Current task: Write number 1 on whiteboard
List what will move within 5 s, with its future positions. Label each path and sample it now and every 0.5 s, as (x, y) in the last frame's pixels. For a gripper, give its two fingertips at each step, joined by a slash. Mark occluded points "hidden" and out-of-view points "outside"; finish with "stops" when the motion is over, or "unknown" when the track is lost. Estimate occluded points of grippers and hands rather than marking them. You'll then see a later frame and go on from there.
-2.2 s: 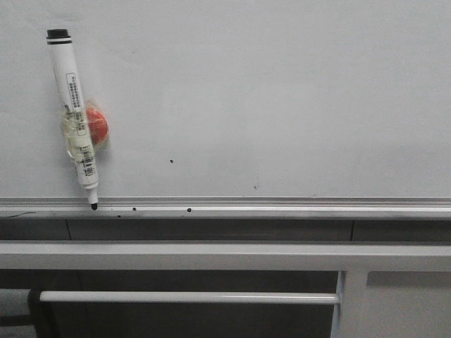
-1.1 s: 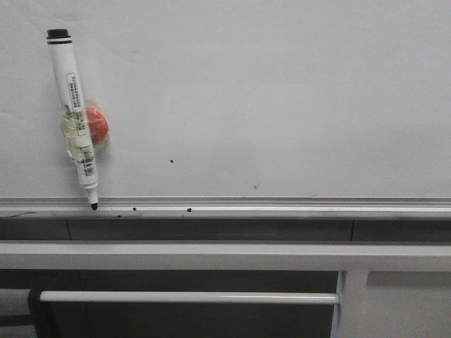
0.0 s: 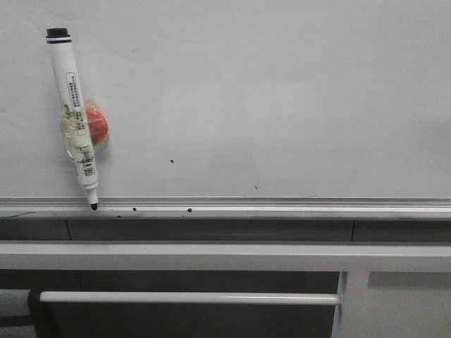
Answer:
white marker with taped red magnet: (78, 120) (78, 120) (78, 120) (78, 120) (78, 120) (78, 120) (78, 120) (78, 120) (68, 120) (120, 146) (235, 135)
left gripper: outside outside outside outside (40, 146)/(11, 147) (77, 178)/(46, 177) (105, 195)/(74, 193) (121, 189)/(92, 187) (116, 182)/(104, 180) (166, 227)/(155, 223) (252, 225)/(241, 215)

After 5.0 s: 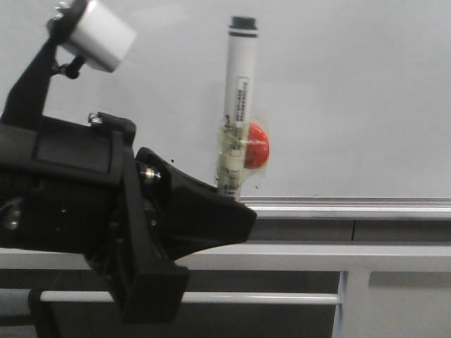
white marker with taped red magnet: (235, 135) (233, 140) (230, 145) (235, 127) (250, 74) (297, 22) (417, 39) (450, 47) (450, 23) (440, 24) (421, 40)
left gripper: (252, 225)/(241, 215) (231, 224)/(219, 205) (210, 223)/(198, 196) (189, 207)/(174, 170) (167, 169)/(149, 118) (113, 106)/(94, 58) (38, 34)/(20, 13) (38, 28)/(19, 9) (41, 24)/(21, 6) (42, 17)/(22, 1) (44, 11)/(24, 0)
right gripper: outside outside outside (265, 121)/(283, 101) (296, 54)/(313, 46) (321, 0)/(337, 1) outside outside outside outside outside

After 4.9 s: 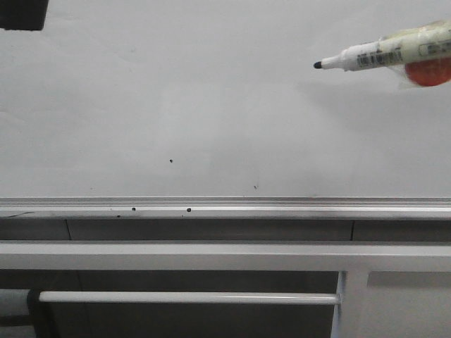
white marker with taped red magnet: (425, 44) (425, 33) (421, 66) (404, 126) (402, 200) (372, 190) (316, 118) (264, 86) (221, 53) (222, 63) (223, 67)
left gripper: (44, 11)/(24, 0) (44, 11)/(24, 0) (44, 11)/(24, 0) (44, 10)/(24, 0) outside outside (200, 184)/(169, 95) (201, 174)/(171, 92) (201, 173)/(169, 90) (200, 168)/(174, 97) (194, 154)/(174, 105)
right gripper: outside outside outside (435, 142)/(443, 135) outside outside (352, 27)/(375, 37) (311, 29)/(337, 40) (278, 0)/(304, 6) (273, 6)/(299, 18) (271, 8)/(297, 23)

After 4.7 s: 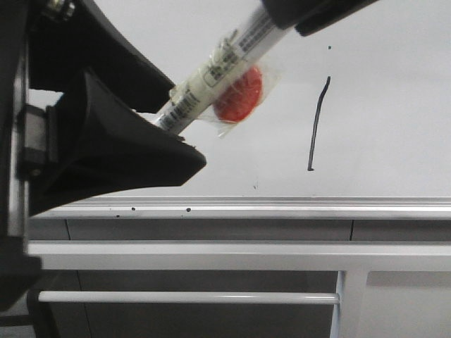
white marker with taped red magnet: (223, 67) (223, 67) (173, 42) (152, 66) (132, 90) (115, 110) (113, 113) (111, 117) stops
left gripper: (199, 166)/(176, 100) (190, 146)/(173, 109) (162, 130)/(149, 109) (167, 166)/(145, 136) (171, 203)/(141, 162) (175, 228)/(137, 182) (179, 209)/(134, 174) (182, 190)/(130, 167) (185, 174)/(127, 161) (184, 171)/(127, 154) (184, 169)/(128, 148)

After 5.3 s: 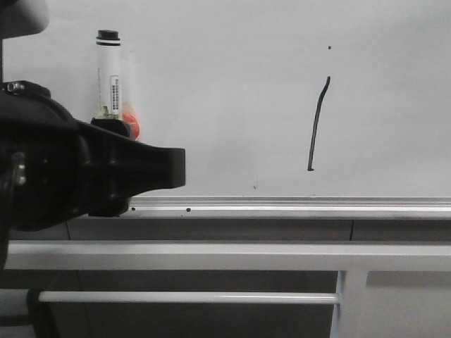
left gripper: (183, 167)/(128, 144) (157, 170)/(100, 144) (61, 107)/(36, 80) outside outside outside outside outside outside outside outside

